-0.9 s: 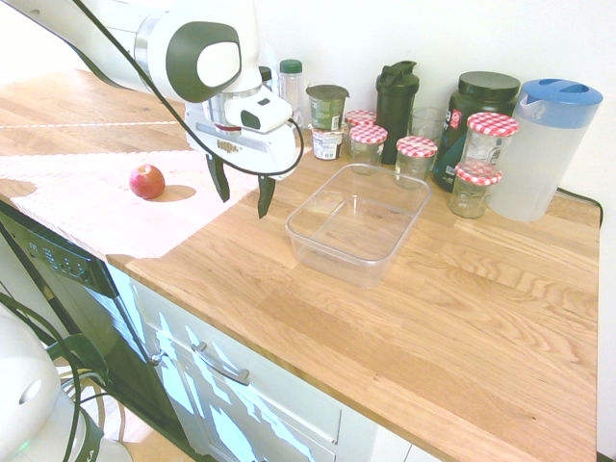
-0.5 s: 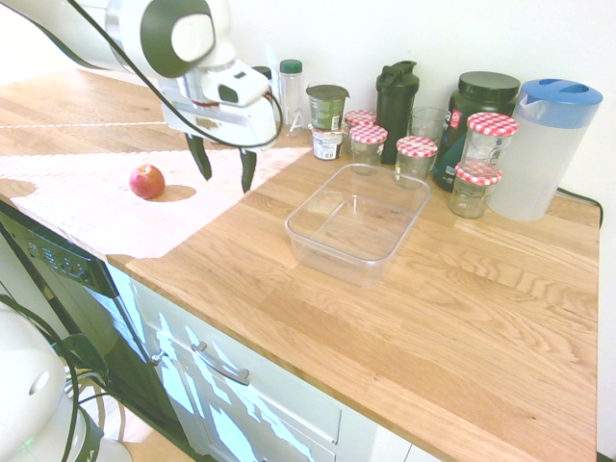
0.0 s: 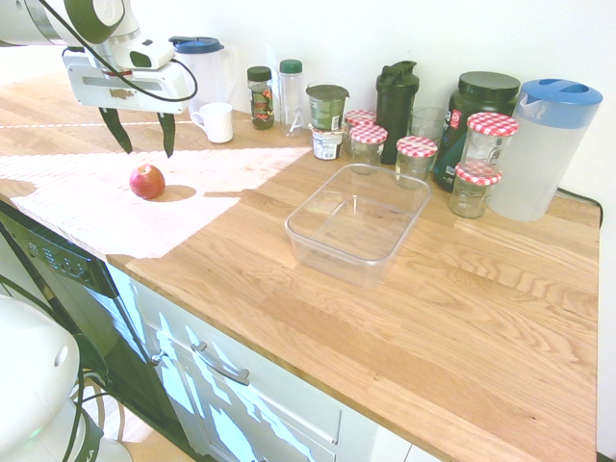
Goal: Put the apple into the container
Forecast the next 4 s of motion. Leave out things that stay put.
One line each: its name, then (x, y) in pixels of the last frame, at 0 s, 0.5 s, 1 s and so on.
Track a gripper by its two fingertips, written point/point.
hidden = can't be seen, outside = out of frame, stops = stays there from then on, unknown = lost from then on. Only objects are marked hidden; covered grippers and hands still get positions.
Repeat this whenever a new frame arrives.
red apple: (147, 182) (147, 182) (147, 182) (146, 182) (154, 152) (211, 116) (304, 144) (345, 197) (358, 223)
gripper: (174, 152)/(137, 148) (162, 167)/(123, 168) (167, 182)/(130, 185) (167, 184)/(129, 187) (164, 182)/(134, 183) (226, 95)/(195, 93) (322, 154)/(288, 145) (369, 214)/(336, 201) (375, 240)/(342, 227)

